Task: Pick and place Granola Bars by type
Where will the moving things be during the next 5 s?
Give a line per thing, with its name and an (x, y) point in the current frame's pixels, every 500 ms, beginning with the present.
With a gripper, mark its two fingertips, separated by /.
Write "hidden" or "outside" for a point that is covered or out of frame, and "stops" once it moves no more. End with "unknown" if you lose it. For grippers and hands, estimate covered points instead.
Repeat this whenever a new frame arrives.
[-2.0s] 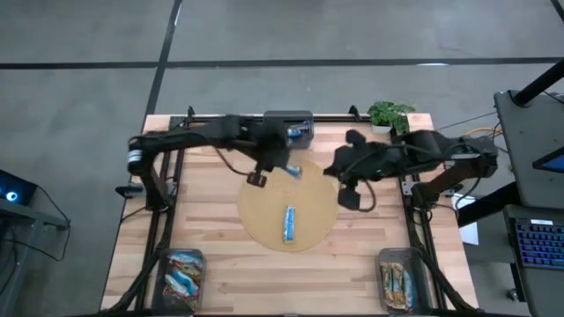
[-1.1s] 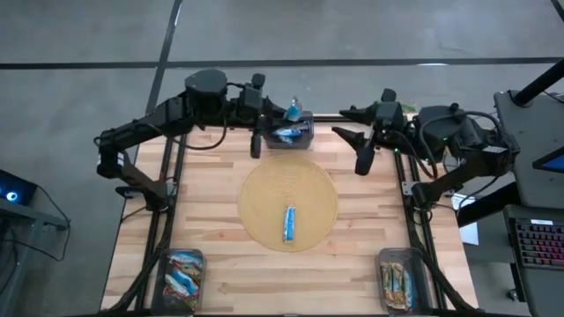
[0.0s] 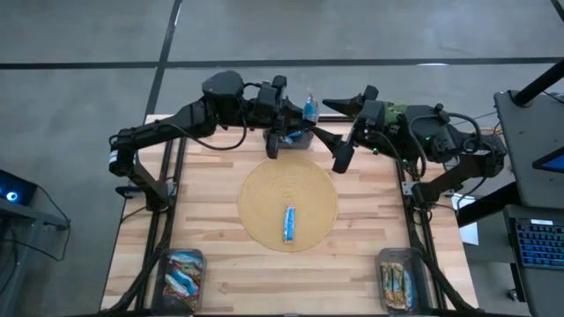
blue granola bar: (310, 110) (312, 111) (312, 109) (314, 109) (326, 121) (354, 181) (383, 226) (392, 250) (397, 268) (400, 277) (401, 281)
robot's left gripper: (315, 118)/(315, 121) (317, 120)/(317, 123) (317, 119)/(317, 123) (317, 119)/(316, 127) (296, 104)/(297, 116) (283, 109)/(284, 120) (283, 117)/(284, 128) stops
robot's right gripper: (310, 126)/(322, 103) (303, 121)/(315, 100) (306, 114)/(311, 105) (308, 110)/(309, 109) (316, 113)/(317, 111) (350, 182)/(350, 180) (382, 231)/(382, 230) (404, 270)/(405, 269) (401, 275)/(402, 274) (407, 282)/(408, 281) (418, 288)/(420, 286)

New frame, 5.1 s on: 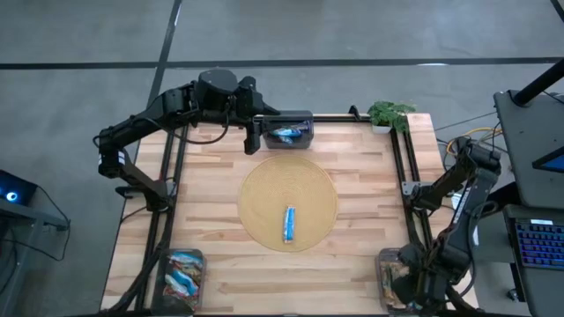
robot's left gripper: (279, 115)/(281, 126) (279, 115)/(280, 126) (277, 121)/(278, 131) (263, 132)/(263, 142) (254, 136)/(254, 147) (255, 148)/(255, 155) (250, 151)/(250, 151) (254, 165)/(254, 165) (269, 167)/(269, 167) (268, 174)/(268, 174) (271, 177)/(270, 178)
robot's right gripper: (416, 289)/(421, 286) (379, 276)/(386, 271) (353, 243)/(353, 241) (348, 219)/(348, 219) (347, 197)/(347, 197) (339, 187)/(339, 187) (331, 182)/(331, 182) (326, 182)/(326, 182) stops

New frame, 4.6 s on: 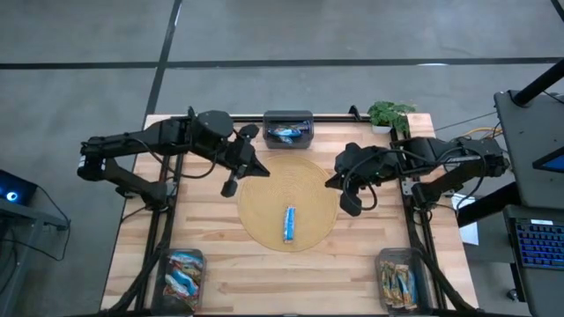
robot's left gripper: (269, 175)/(269, 175) (271, 178)/(270, 181) (283, 187)/(278, 199) (291, 193)/(285, 204) (295, 201)/(290, 212) (293, 200)/(287, 210) (298, 221)/(288, 227) (293, 220)/(283, 225) (292, 220)/(282, 225) (298, 214)/(288, 220) (299, 211)/(289, 217)

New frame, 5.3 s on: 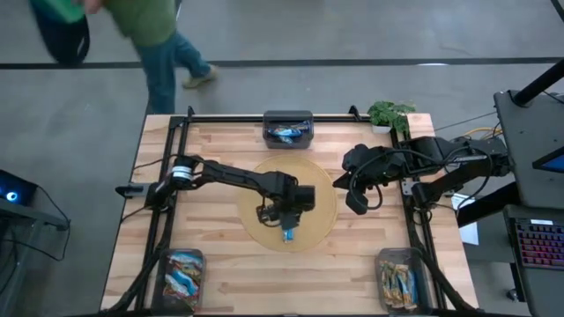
blue granola bar: (289, 225) (289, 225) (290, 224) (294, 219) (297, 187) (298, 149) (301, 119) (305, 118) (310, 116) (314, 122) (317, 128)
robot's left gripper: (292, 215)/(282, 218) (295, 216)/(285, 218) (294, 216)/(287, 218) (297, 209)/(294, 210) (294, 188)/(291, 190) (292, 135)/(292, 139) (302, 121)/(302, 125) (312, 121)/(311, 125) stops
robot's right gripper: (334, 185)/(334, 185) (334, 186)/(334, 186) (334, 186)/(334, 186) (334, 186)/(334, 186) (338, 182)/(338, 182) (335, 166)/(336, 164) (334, 134)/(340, 119) (321, 131)/(330, 109) (302, 134)/(311, 109) (304, 127)/(309, 112) (306, 121)/(307, 119)

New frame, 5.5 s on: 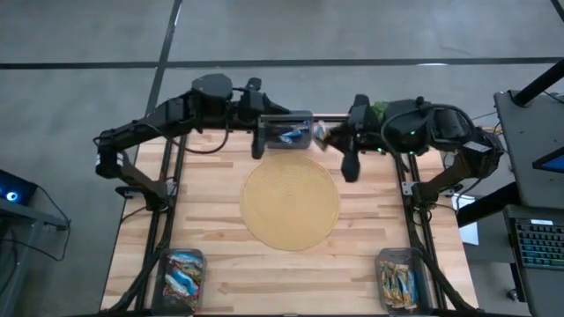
blue granola bar: (321, 135) (352, 184) (383, 232) (390, 253) (391, 266) (391, 277) (390, 278) (390, 280) stops
robot's left gripper: (292, 112)/(293, 127) (275, 112)/(277, 128) (269, 123)/(270, 138) (258, 147)/(257, 154) (244, 155)/(244, 155) (241, 160)/(241, 160) (239, 159)/(239, 159) (239, 159)/(239, 159) (242, 156)/(242, 156) (235, 137)/(235, 137) (233, 132)/(233, 132)
robot's right gripper: (316, 132)/(317, 131) (358, 193)/(358, 192) (384, 240)/(385, 239) (403, 273)/(404, 272) (402, 276)/(403, 276) (403, 285)/(404, 284) (404, 284)/(405, 284) (401, 285)/(407, 282) (385, 278)/(391, 273) (375, 214)/(375, 213) (381, 154)/(381, 154)

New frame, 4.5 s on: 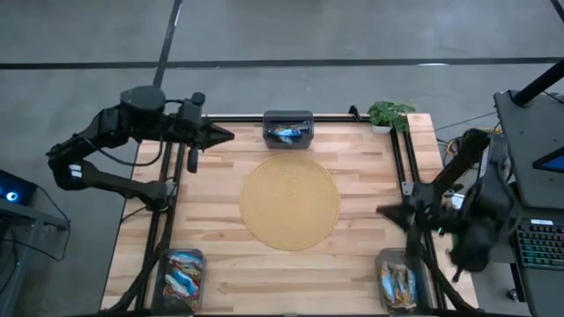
robot's left gripper: (235, 137)/(235, 137) (233, 132)/(233, 132) (229, 125)/(229, 125) (226, 133)/(226, 133) (231, 144)/(231, 144) (230, 153)/(230, 153) (228, 162)/(228, 162) (219, 164)/(219, 164) (216, 166)/(216, 166) (218, 170)/(218, 170) (222, 181)/(222, 181)
robot's right gripper: (375, 214)/(375, 213) (381, 154)/(381, 154) (351, 139)/(351, 138) (348, 145)/(348, 145) (343, 145)/(343, 145) (337, 148)/(337, 148) (338, 153)/(338, 153) (352, 152)/(352, 152) (363, 155)/(363, 155) (361, 165)/(361, 165) (355, 179)/(355, 179)

